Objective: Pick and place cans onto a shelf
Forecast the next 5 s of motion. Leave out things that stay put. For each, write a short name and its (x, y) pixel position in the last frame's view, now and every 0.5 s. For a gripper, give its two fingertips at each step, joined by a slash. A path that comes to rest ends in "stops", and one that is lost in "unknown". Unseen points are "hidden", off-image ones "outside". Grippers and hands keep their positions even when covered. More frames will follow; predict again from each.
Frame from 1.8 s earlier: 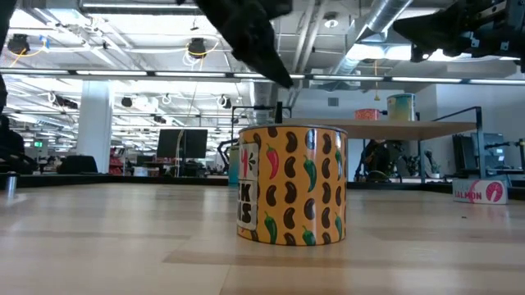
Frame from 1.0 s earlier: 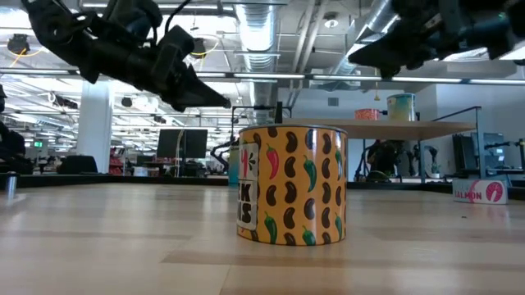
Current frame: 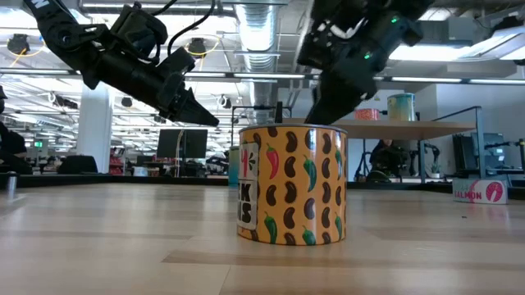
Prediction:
yellow-green labelled can: hidden hidden (304, 128) (319, 96) (331, 91) (334, 101) (331, 106) (334, 108) stops
robot's right gripper: (302, 139)/(301, 138) (298, 139)/(298, 139) (300, 101)/(300, 101) (305, 42)/(305, 42) (328, 78)/(328, 78) (326, 88)/(326, 88) (322, 91)/(323, 91) (323, 92)/(326, 92) (322, 79)/(325, 78) (311, 59)/(312, 59) (394, 100)/(394, 100)

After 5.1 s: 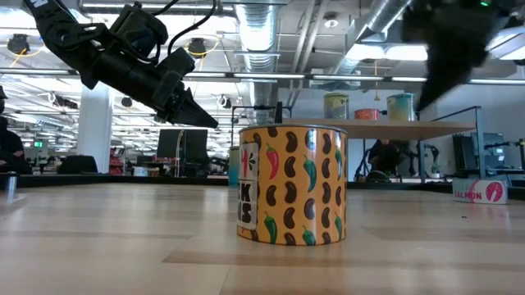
short pink salmon can: (480, 191) (480, 191) (466, 185) (444, 175) (398, 154) (337, 126) (302, 112) (303, 119) (302, 122) (302, 122) hidden
robot's right gripper: (416, 112)/(416, 113) (458, 165)/(465, 159) (460, 184)/(468, 179) (444, 183)/(445, 183) (349, 70)/(349, 71) (297, 74)/(297, 74) (303, 110)/(303, 110) (303, 114)/(304, 113) (301, 116)/(301, 115) (303, 114)/(304, 112) (293, 82)/(293, 82)

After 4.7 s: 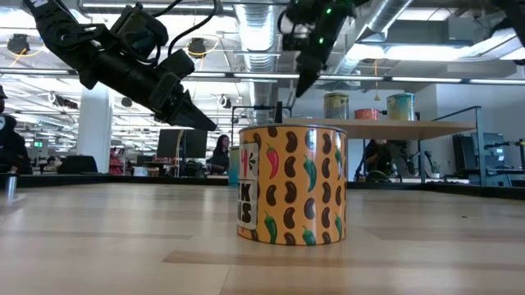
teal can with red picture: (244, 166) (244, 166) (244, 166) (244, 166) (244, 166) (240, 166) (259, 148) (278, 129) (308, 152) hidden hidden
robot's left gripper: (215, 129)/(215, 129) (216, 127)/(216, 127) (222, 117)/(222, 117) (232, 119)/(233, 119) (247, 147)/(250, 151) (245, 154)/(245, 154) (227, 130)/(227, 130) (274, 105)/(274, 105) (312, 123)/(312, 123) (302, 95)/(302, 95) (239, 90)/(239, 90)
robot's right gripper: (299, 96)/(300, 96) (294, 68)/(294, 68) (320, 82)/(320, 82) (324, 84)/(324, 84) (324, 84)/(324, 84) (324, 83)/(324, 84) (324, 83)/(324, 83) (336, 44)/(336, 45) (347, 28)/(347, 28) (348, 39)/(346, 42) (317, 85)/(317, 87)

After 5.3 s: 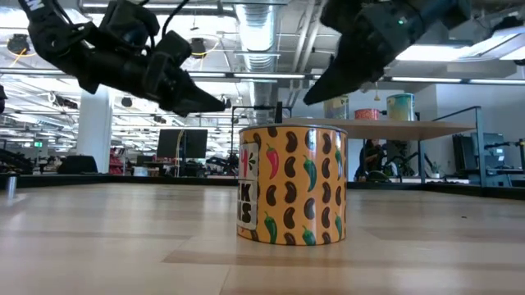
teal can with red picture: hidden hidden hidden (341, 91) (341, 94) (342, 97) (342, 101) stops
robot's left gripper: (224, 107)/(224, 107) (221, 117)/(221, 117) (221, 117)/(221, 117) (221, 116)/(221, 116) (221, 117)/(221, 117) (221, 117)/(221, 117) (221, 117)/(221, 117) (221, 117)/(221, 117) (221, 118)/(221, 118) (221, 98)/(221, 98) (122, 131)/(122, 131)
robot's right gripper: (307, 102)/(305, 105) (305, 140)/(305, 138) (316, 93)/(316, 93) (334, 58)/(334, 58) (337, 80)/(337, 80) (334, 81)/(335, 81) (333, 78)/(334, 78) (316, 59)/(316, 60) (320, 50)/(320, 50) (340, 72)/(340, 72) (340, 73)/(340, 74)

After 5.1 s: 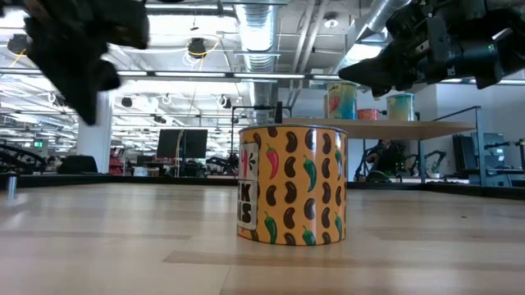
short orange can: hidden hidden hidden (107, 119) (196, 80) (288, 67) (307, 101) (306, 110) stops
robot's left gripper: (89, 123)/(89, 123) outside outside (5, 144)/(4, 144) (216, 69)/(216, 69) (302, 49)/(302, 49) (312, 96)/(312, 96) (310, 104)/(311, 104) (314, 101)/(314, 101) (311, 103)/(312, 103) (310, 104)/(310, 104)
robot's right gripper: (340, 73)/(340, 74) (340, 76)/(340, 76) (341, 79)/(341, 79) (341, 80)/(341, 80) (342, 84)/(342, 84) (343, 90)/(343, 91) (343, 95)/(343, 95) stops

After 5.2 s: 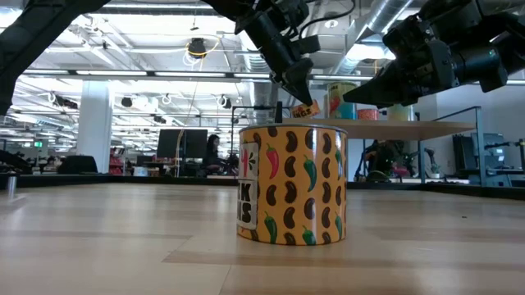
robot's left gripper: (309, 104)/(310, 104) (311, 104)/(311, 104) (310, 103)/(312, 104) (315, 105)/(315, 105) (314, 107)/(314, 107) (309, 106)/(309, 106) (305, 81)/(305, 81) (285, 72)/(285, 72) (238, 82)/(238, 82) (226, 91)/(226, 91) (224, 98)/(224, 98)
robot's right gripper: (344, 97)/(344, 97) (344, 97)/(344, 97) (344, 97)/(344, 97) (344, 97)/(344, 97) (344, 95)/(343, 95) (344, 94)/(343, 94) (344, 85)/(343, 85) (343, 80)/(343, 80) (334, 61)/(334, 61) (328, 37)/(328, 37) (321, 30)/(321, 31)

